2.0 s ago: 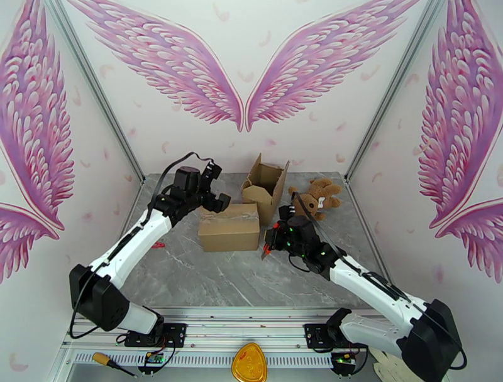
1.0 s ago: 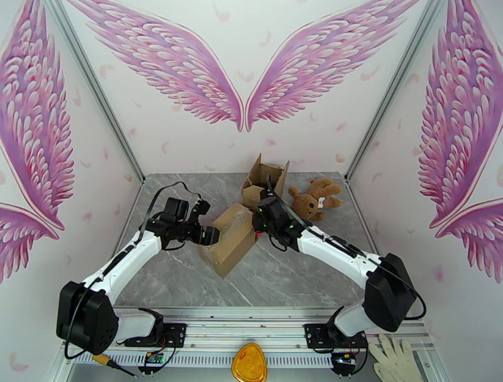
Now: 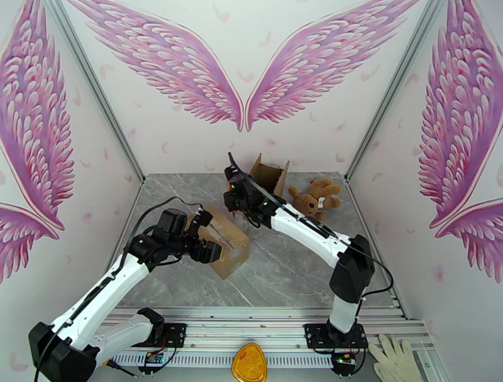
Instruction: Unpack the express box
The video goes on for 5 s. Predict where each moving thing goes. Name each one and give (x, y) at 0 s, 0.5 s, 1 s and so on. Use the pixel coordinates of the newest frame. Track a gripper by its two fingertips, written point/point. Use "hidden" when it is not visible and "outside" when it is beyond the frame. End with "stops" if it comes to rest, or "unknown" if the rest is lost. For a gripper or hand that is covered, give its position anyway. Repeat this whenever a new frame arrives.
red and black utility knife: (233, 199) (258, 215) (249, 232) (258, 220) (269, 228) (268, 225) (266, 222) (265, 221) stops
left gripper: (206, 243)/(219, 255) (188, 212)/(208, 215) (182, 219)/(204, 218) (180, 233)/(202, 232) (195, 218)/(216, 248) (210, 223)/(221, 256) (225, 228)/(226, 265) (231, 228)/(235, 261) (233, 226)/(238, 259) stops
right gripper: (229, 201)/(235, 201) (255, 216)/(260, 216) (246, 234)/(251, 234) (255, 219)/(260, 221) (265, 225)/(269, 230) (264, 223)/(267, 227) (262, 220)/(266, 225) stops

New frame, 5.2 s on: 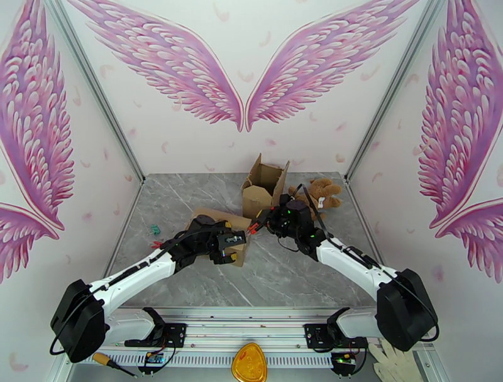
taped cardboard box: (217, 237) (238, 229) (238, 228) (237, 228) (237, 229) (235, 232) (233, 234) (232, 234) (230, 235) (229, 235) (226, 238)
red and black utility knife: (262, 222) (262, 222) (261, 220) (260, 220) (261, 220) (270, 223) (278, 223) (283, 219) (280, 222) (277, 224) (276, 225)
left gripper: (230, 224)/(237, 256) (227, 220)/(234, 251) (224, 206)/(235, 236) (220, 196)/(236, 218) (214, 196)/(234, 208) (203, 207)/(225, 210) (205, 210)/(225, 223) (216, 206)/(233, 240) (232, 214)/(241, 248) (248, 223)/(250, 257) (252, 223)/(254, 256)
right gripper: (258, 219)/(263, 224) (259, 220)/(263, 225) (258, 218)/(263, 223) (257, 218)/(262, 223) (257, 218)/(263, 223) (266, 221)/(271, 225) (274, 220)/(279, 225) (279, 217)/(283, 222) (276, 220)/(280, 225) (272, 222)/(276, 228) (272, 223)/(275, 229)

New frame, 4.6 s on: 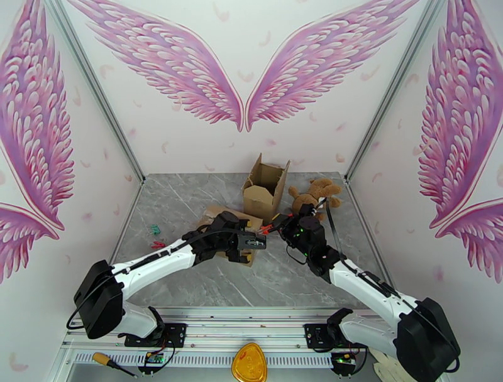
taped cardboard box: (229, 235) (226, 238) (224, 239) (222, 239) (221, 239) (223, 239) (223, 239) (226, 237) (222, 230) (219, 227) (219, 227)
red and black utility knife: (277, 225) (276, 226) (273, 228) (269, 226) (268, 226) (270, 227) (270, 229) (274, 227) (282, 239) (295, 246) (296, 241)
left gripper: (250, 224)/(251, 258) (252, 222)/(255, 255) (247, 224)/(247, 257) (243, 223)/(243, 256) (243, 223)/(243, 254) (244, 222)/(245, 253) (244, 224)/(244, 256) (246, 221)/(248, 251) (242, 213)/(245, 243) (233, 207)/(242, 237) (208, 194)/(228, 220)
right gripper: (272, 222)/(276, 228) (272, 223)/(275, 229) (268, 225)/(272, 231) (263, 222)/(268, 229) (263, 222)/(267, 228) (266, 224)/(270, 230) (265, 225)/(270, 231) (269, 223)/(274, 229) (280, 236)/(284, 241) (294, 242)/(297, 247) (293, 238)/(297, 243)

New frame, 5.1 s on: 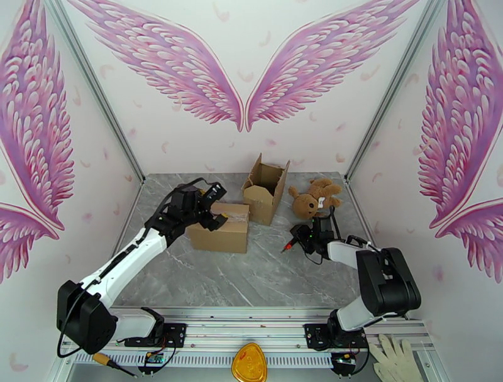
left gripper: (204, 193)/(226, 218) (200, 193)/(221, 201) (201, 199)/(218, 202) (199, 216)/(217, 219) (211, 221)/(224, 225) (215, 228)/(221, 230) (212, 226)/(218, 228) (210, 224)/(215, 226) (207, 219)/(212, 221) (204, 214)/(209, 216) (205, 213)/(210, 214)
right gripper: (292, 237)/(297, 242) (283, 231)/(302, 237) (246, 243)/(261, 245) (240, 233)/(256, 236) (239, 221)/(253, 225) (229, 219)/(236, 221) (229, 220)/(235, 221) (229, 220)/(235, 222) (230, 219)/(235, 221) (229, 218)/(234, 219) (222, 216)/(228, 216)

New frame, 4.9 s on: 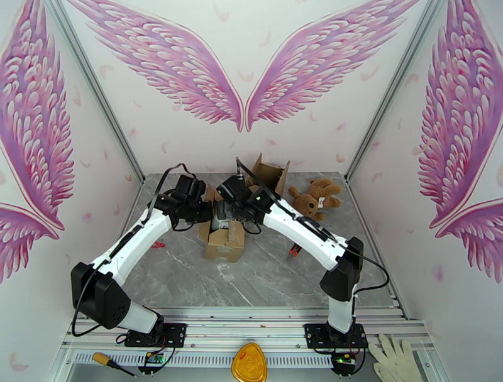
taped cardboard box: (222, 226) (222, 224) (224, 222) (225, 220) (226, 219) (226, 218) (222, 216) (220, 215) (221, 211) (222, 208) (222, 205)
grey and white plush toy: (224, 224) (224, 222) (227, 221) (227, 220) (227, 218) (227, 216) (225, 211) (234, 208) (287, 212) (341, 216) (347, 235)
left gripper: (205, 213)/(210, 214) (205, 213)/(210, 214) (205, 212)/(210, 212) (207, 212)/(212, 213) (210, 213)/(214, 214) (210, 214)/(215, 215) (203, 213)/(208, 214) (198, 211)/(203, 212) (201, 203)/(206, 205) (204, 196)/(209, 197) (204, 194)/(209, 195)
right gripper: (219, 214)/(225, 215) (234, 223)/(240, 223) (244, 217)/(250, 217) (238, 217)/(249, 217) (227, 219)/(245, 218) (220, 220)/(242, 218) (226, 214)/(242, 211) (239, 211)/(251, 207) (284, 218)/(298, 215) (329, 225)/(345, 223) (334, 233)/(350, 233)

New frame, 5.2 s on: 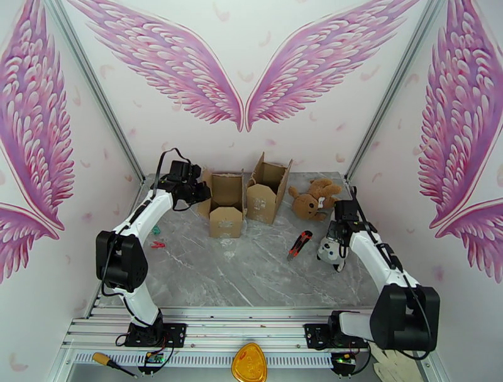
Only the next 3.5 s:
grey and white plush toy: (344, 241) (341, 235) (353, 240) (356, 239) stops
left gripper: (204, 193)/(208, 194) (200, 197)/(208, 197) (184, 195)/(205, 192) (171, 205)/(195, 204) (150, 225)/(178, 225) (150, 224)/(179, 223) stops
right gripper: (332, 233)/(348, 234) (329, 225)/(347, 226) (325, 213)/(354, 219) (326, 221)/(354, 227) (316, 240)/(345, 244) (308, 233)/(337, 235) (300, 225)/(330, 226) (296, 222)/(325, 221)

